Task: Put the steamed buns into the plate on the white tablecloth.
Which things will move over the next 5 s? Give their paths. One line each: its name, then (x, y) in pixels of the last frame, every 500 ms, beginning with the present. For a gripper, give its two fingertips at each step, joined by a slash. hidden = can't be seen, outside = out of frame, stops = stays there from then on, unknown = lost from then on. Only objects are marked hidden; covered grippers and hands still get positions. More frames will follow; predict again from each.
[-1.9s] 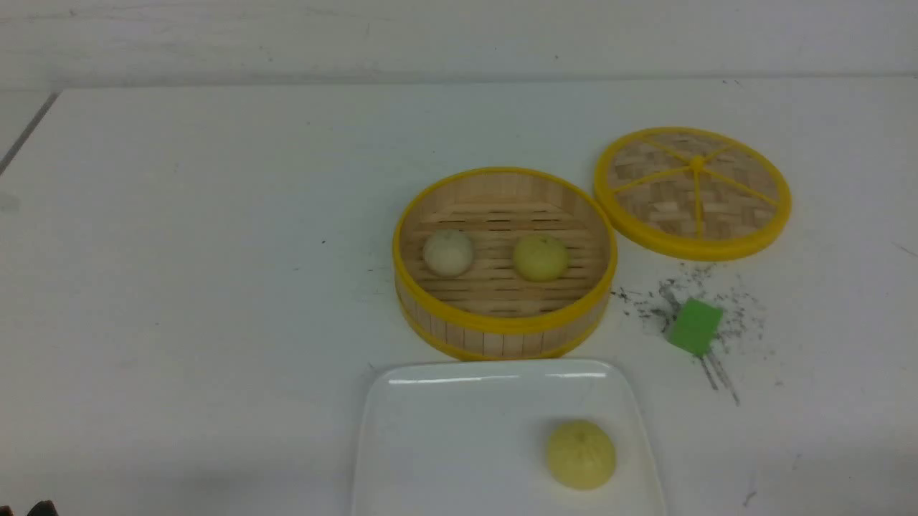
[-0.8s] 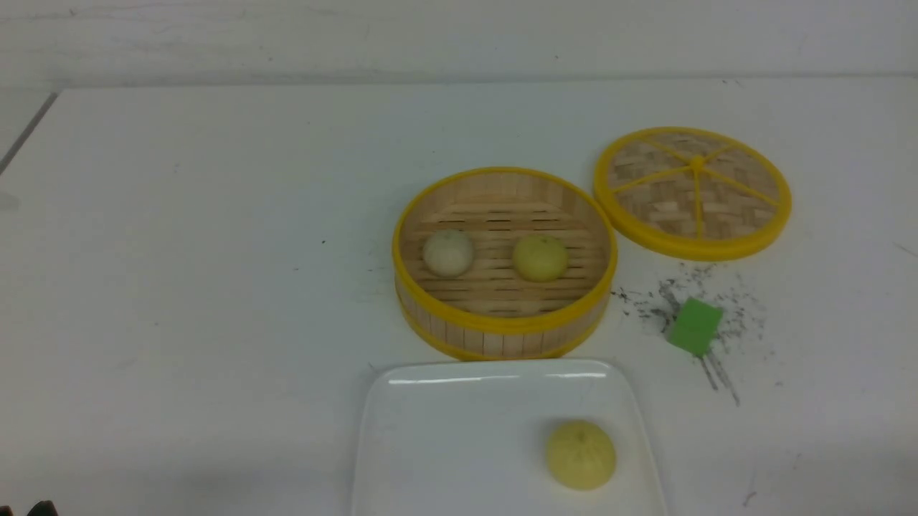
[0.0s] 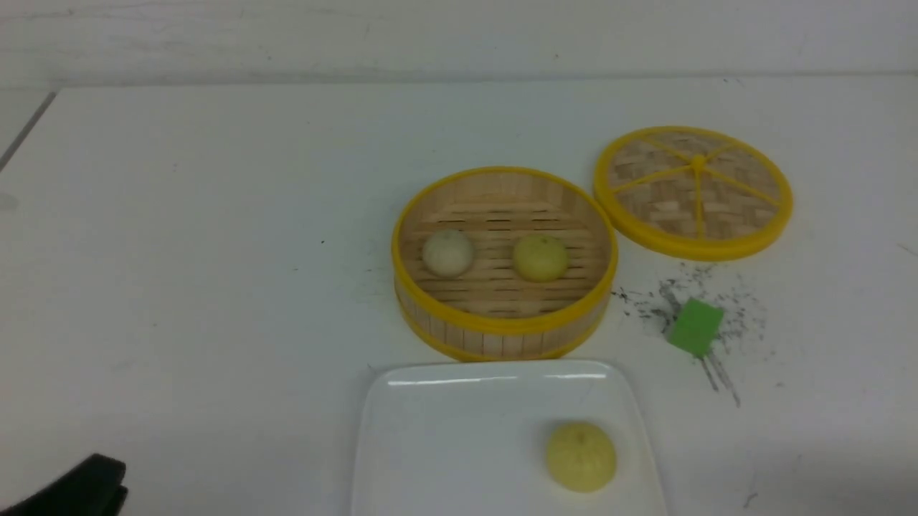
white steamed bun: (448, 252) (448, 252) (448, 252) (446, 253) (445, 254) (441, 273) (428, 364) (433, 445) (446, 482) (438, 478) (438, 479)
robot's left gripper: (108, 492)/(105, 470) (147, 437)/(147, 437) (345, 291)/(351, 290) (425, 208)/(464, 214) (435, 234)/(472, 245) (454, 241)/(457, 241) (425, 149)/(429, 149) (404, 437)/(427, 438) (398, 390)/(445, 393) (245, 279)/(246, 280) (235, 281)/(236, 281)
robot's right gripper: outside outside (873, 430)/(875, 430) (870, 421)/(873, 421) (868, 415)/(873, 414) (866, 415)/(874, 415) (861, 415)/(871, 415) (858, 409)/(869, 409) (833, 408)/(844, 407) (731, 376)/(731, 376) (522, 226)/(559, 218)

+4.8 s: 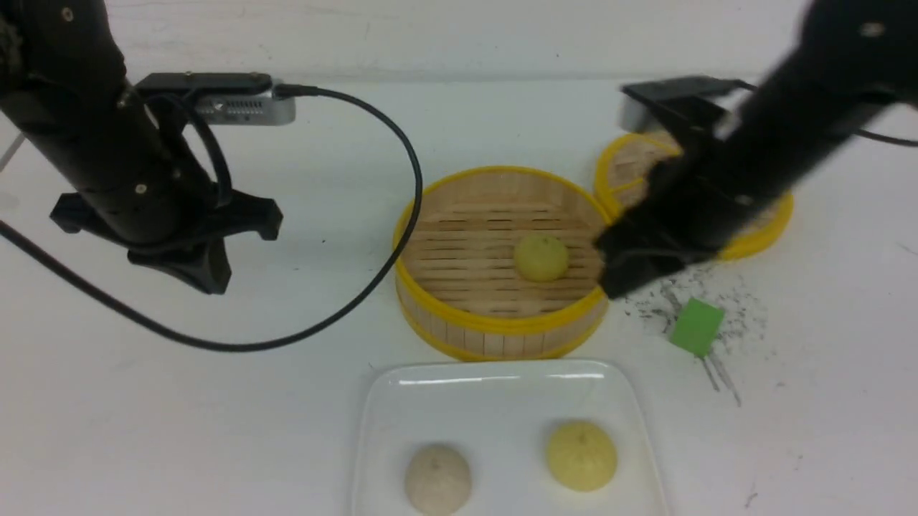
yellow steamed bun: (541, 257) (554, 254) (561, 265) (548, 328) (534, 484) (524, 476) stops
robot's left gripper: (221, 281)/(222, 281) (233, 281)/(235, 281) (227, 281)/(229, 281) (225, 279)/(229, 279) (226, 278)/(230, 279) (227, 276)/(232, 276) (228, 275)/(234, 276) (232, 269)/(239, 269) stops
robot's right gripper: (588, 269)/(603, 266) (497, 235)/(543, 223) (546, 215)/(549, 214) (516, 276)/(520, 274) (466, 470)/(498, 441) (523, 418)/(566, 375) (800, 216)/(800, 216) outside (881, 353)/(881, 351) (880, 353)/(882, 350) (908, 406)/(911, 403)

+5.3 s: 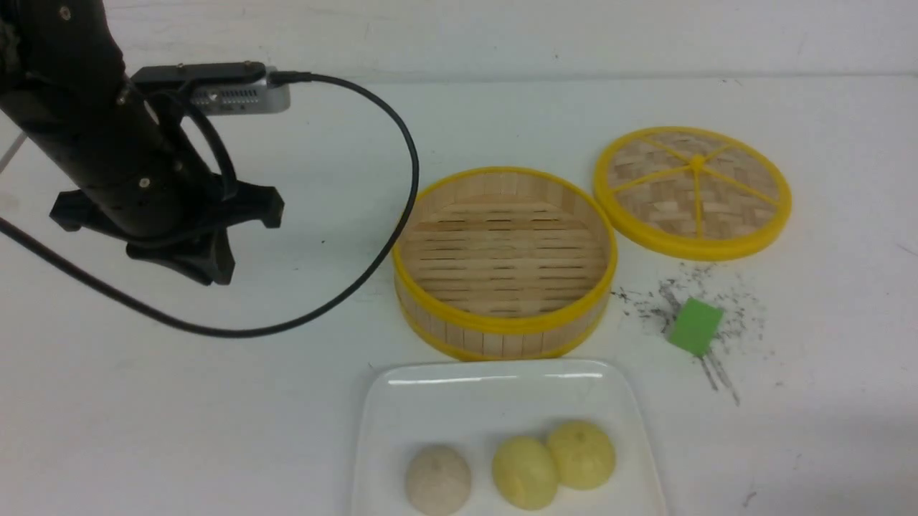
robot's left gripper: (216, 271)/(228, 271) (114, 208)/(129, 209) outside outside outside outside (59, 351)/(60, 351) (121, 449)/(123, 448) (73, 487)/(77, 488) outside outside

